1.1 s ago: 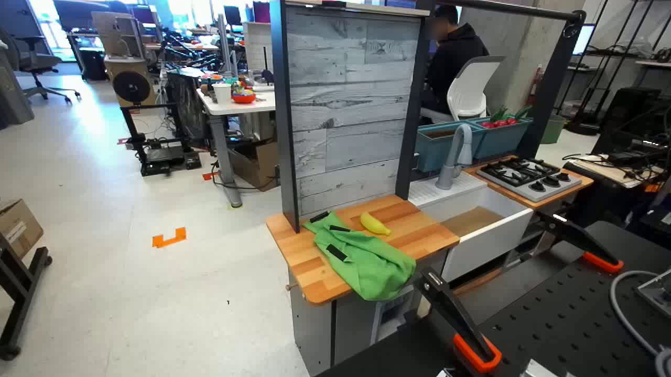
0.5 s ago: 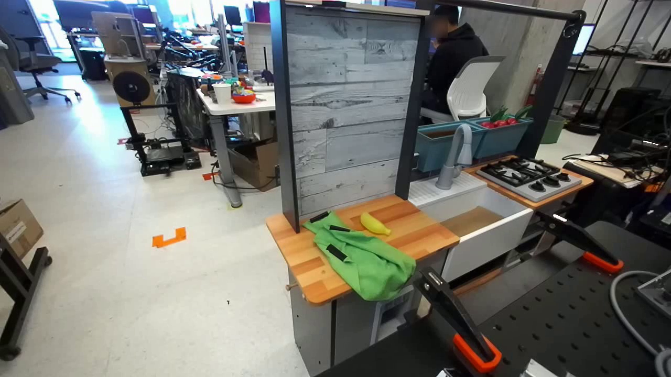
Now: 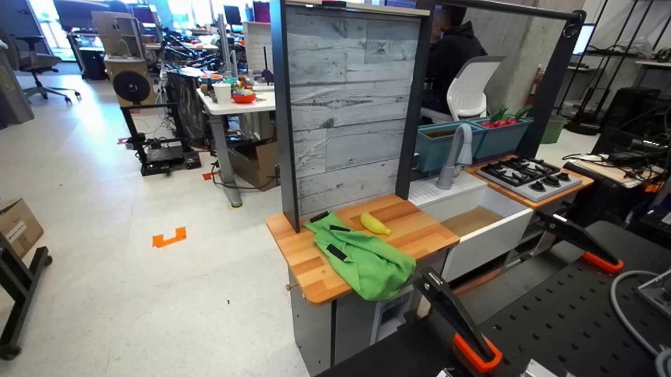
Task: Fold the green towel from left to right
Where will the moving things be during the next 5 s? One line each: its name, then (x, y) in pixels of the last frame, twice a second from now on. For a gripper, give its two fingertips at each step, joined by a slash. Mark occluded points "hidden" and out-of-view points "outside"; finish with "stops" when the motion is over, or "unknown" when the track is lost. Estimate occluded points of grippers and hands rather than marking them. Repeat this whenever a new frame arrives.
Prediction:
gripper: outside (516, 68)/(486, 72) (459, 128)/(432, 137) (429, 164)/(405, 176) (399, 195)/(377, 211) (379, 219)/(360, 240) (357, 231)/(339, 255) (345, 237)/(326, 261) (340, 247)/(328, 263) (337, 257)/(335, 259) (337, 256)/(336, 257)

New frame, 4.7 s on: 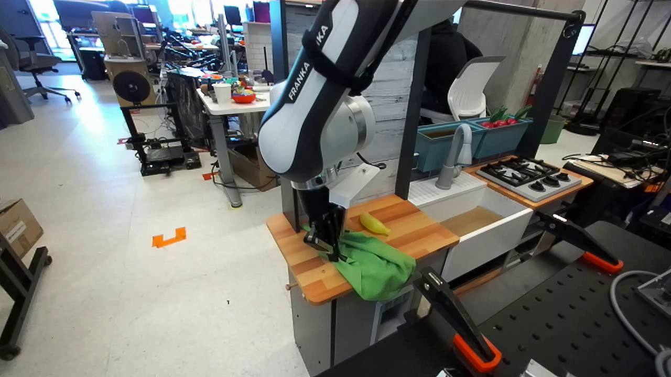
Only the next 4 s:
green towel: (364, 259) (361, 252) (359, 241) (358, 225) (360, 234) (362, 243) (362, 245) (357, 248) (356, 248)
gripper: (337, 257)/(335, 259) (338, 250)/(337, 251) (344, 197)/(343, 198) (362, 184)/(361, 184) (370, 202)/(369, 203) (375, 222)/(374, 223) (380, 229)/(374, 233) (386, 222)/(367, 234) (388, 214)/(364, 227)

